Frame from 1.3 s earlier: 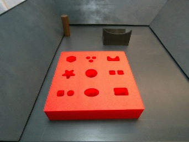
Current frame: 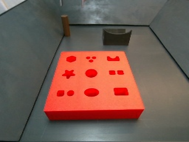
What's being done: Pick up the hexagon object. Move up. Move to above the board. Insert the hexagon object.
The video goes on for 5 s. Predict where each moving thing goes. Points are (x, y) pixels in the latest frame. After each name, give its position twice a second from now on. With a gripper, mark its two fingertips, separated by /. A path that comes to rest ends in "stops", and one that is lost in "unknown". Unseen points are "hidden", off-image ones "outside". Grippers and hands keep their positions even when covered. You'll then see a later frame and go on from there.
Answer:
brown hexagonal peg: (66, 26) (66, 26) (66, 26) (66, 26) (65, 22) (65, 18) (65, 15) (63, 5) (60, 0) hidden hidden
gripper: (83, 7)/(64, 6) (72, 16)/(55, 15) (73, 23)/(56, 22) (69, 22)/(62, 22) (70, 21)/(62, 21) (70, 19)/(63, 19) (69, 11)/(61, 11) (67, 0)/(59, 1) outside outside outside

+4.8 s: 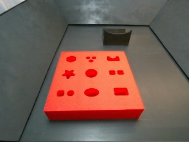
brown hexagonal peg: hidden hidden hidden (92, 0) (86, 0) (75, 14) (63, 28) (65, 35) (70, 42) (70, 46) (67, 53)
gripper: outside outside outside outside outside (84, 7)/(69, 5) (71, 24)/(58, 22) (71, 28)/(58, 26) (77, 37)/(65, 36) (77, 41)/(65, 40) (73, 48)/(61, 49)

